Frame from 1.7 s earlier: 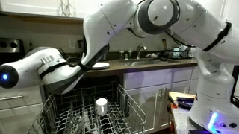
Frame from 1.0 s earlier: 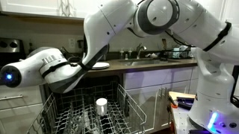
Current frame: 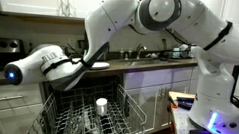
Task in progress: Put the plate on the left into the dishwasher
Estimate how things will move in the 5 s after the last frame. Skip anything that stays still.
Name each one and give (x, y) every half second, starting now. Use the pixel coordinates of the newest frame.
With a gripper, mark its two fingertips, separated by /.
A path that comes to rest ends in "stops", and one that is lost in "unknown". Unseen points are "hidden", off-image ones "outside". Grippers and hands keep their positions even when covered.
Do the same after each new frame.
white plate: (69, 67) (69, 67) (69, 67) (69, 67) (70, 64) hidden hidden hidden (76, 61) (75, 63) (74, 65)
gripper: (71, 67)/(71, 68) (71, 67)/(71, 68) (71, 67)/(71, 68) (71, 67)/(71, 68) (73, 66)/(73, 66) (75, 61)/(75, 62) (74, 58)/(74, 59) (74, 57)/(74, 57) (73, 61)/(73, 62) (73, 63)/(73, 64) (72, 65)/(71, 66)

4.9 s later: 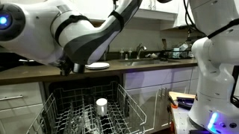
white plate: (74, 65) hidden hidden hidden hidden hidden hidden hidden hidden (79, 84) (79, 84)
gripper: (72, 65)/(72, 66) (71, 66)/(71, 67) (71, 69)/(71, 70) (71, 69)/(71, 70) (71, 69)/(71, 70) (72, 70)/(72, 71) (77, 75)/(77, 76) (81, 77)/(81, 78) (84, 82)/(84, 82) stops

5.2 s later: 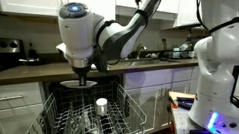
white plate: (79, 84) (80, 85) (81, 87) (82, 89) (82, 89) (82, 90) (81, 94) (82, 95) (80, 95) (79, 97) (78, 98)
gripper: (83, 82)/(83, 83) (84, 84)/(84, 84) (86, 85)/(86, 86) (86, 86)/(86, 87) (86, 86)/(86, 87) (86, 87)/(86, 87) (85, 91)/(86, 92) (88, 91)/(88, 92) (86, 90)/(86, 90) (82, 91)/(82, 91) (82, 92)/(82, 92)

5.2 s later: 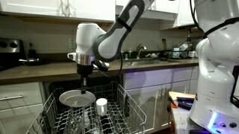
white plate: (77, 98) (77, 100) (76, 101) (75, 102) (76, 100) (77, 98) (76, 100) (76, 100) (77, 101) (77, 103) (77, 105)

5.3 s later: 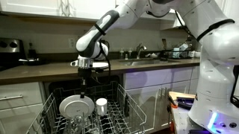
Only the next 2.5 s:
white plate: (77, 107) (76, 109) (75, 110) (75, 111) (73, 113) (72, 114)

